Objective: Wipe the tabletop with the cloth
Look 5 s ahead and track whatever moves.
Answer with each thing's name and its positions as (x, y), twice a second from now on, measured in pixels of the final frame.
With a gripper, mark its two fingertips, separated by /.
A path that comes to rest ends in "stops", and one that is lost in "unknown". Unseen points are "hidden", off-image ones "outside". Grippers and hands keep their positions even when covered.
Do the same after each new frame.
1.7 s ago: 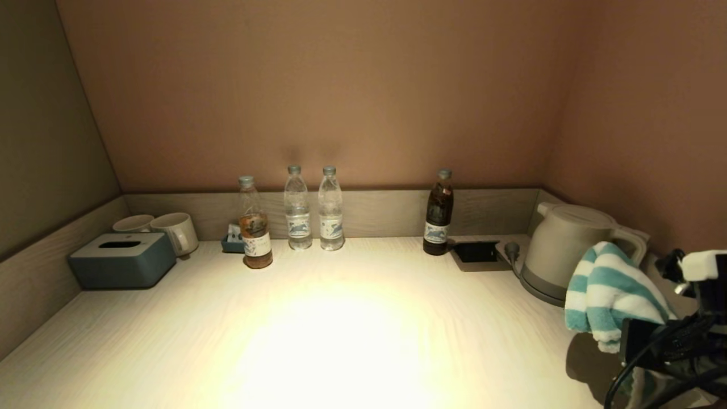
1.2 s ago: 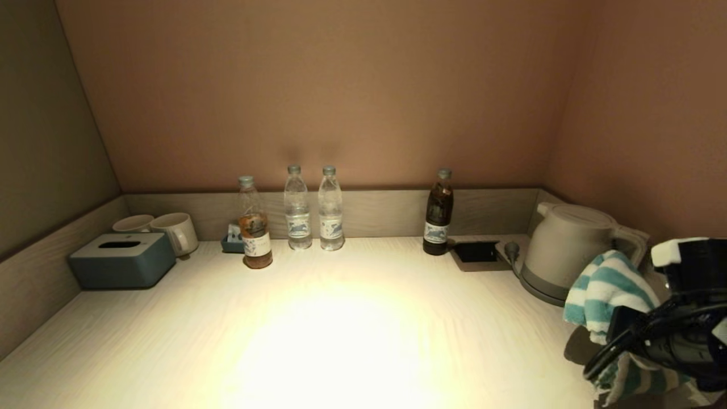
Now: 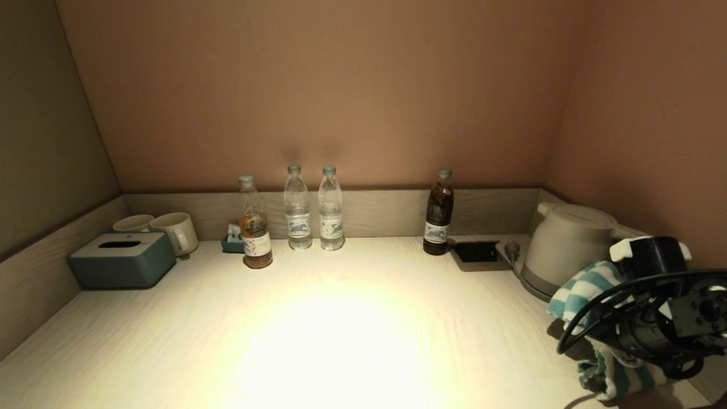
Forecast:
robot's right gripper: (585, 325)/(618, 340) (578, 319)/(635, 342) (581, 314)/(649, 341) (575, 304)/(646, 331) (580, 292)/(652, 311) (595, 290)/(617, 295) (584, 286)/(585, 287) (588, 295)/(589, 295) (590, 310)/(590, 311) (588, 320)/(589, 320) (594, 313)/(594, 313)

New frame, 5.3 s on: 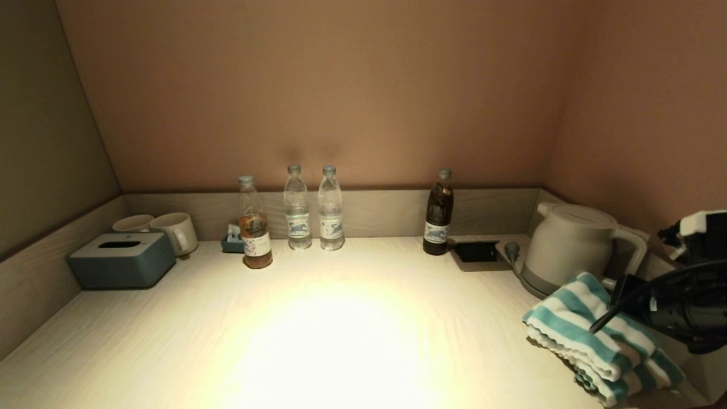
robot's right gripper: (605, 300)/(606, 300) (613, 289)/(613, 289) (630, 277)/(630, 277) (706, 278)/(707, 278) outside outside outside outside outside outside outside

